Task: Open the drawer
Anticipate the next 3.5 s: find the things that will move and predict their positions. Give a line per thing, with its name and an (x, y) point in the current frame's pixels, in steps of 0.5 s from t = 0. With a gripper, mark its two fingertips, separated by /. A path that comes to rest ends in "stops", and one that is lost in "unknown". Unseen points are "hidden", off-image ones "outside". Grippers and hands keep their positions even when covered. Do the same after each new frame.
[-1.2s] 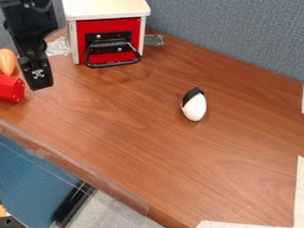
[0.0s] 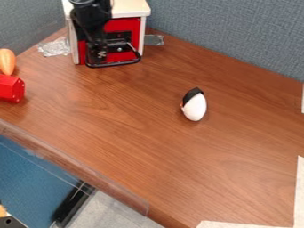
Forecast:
red drawer with black handle: (107, 34) (107, 34) (107, 34) (108, 36) (109, 39) (112, 51) (112, 56) (113, 62)
black robot gripper: (100, 61)/(93, 60) (112, 67)/(104, 67) (124, 73)/(115, 74) (131, 78)/(119, 78) (133, 85)/(119, 80) (135, 99)/(123, 93) (132, 110)/(120, 104) (129, 122)/(118, 115)

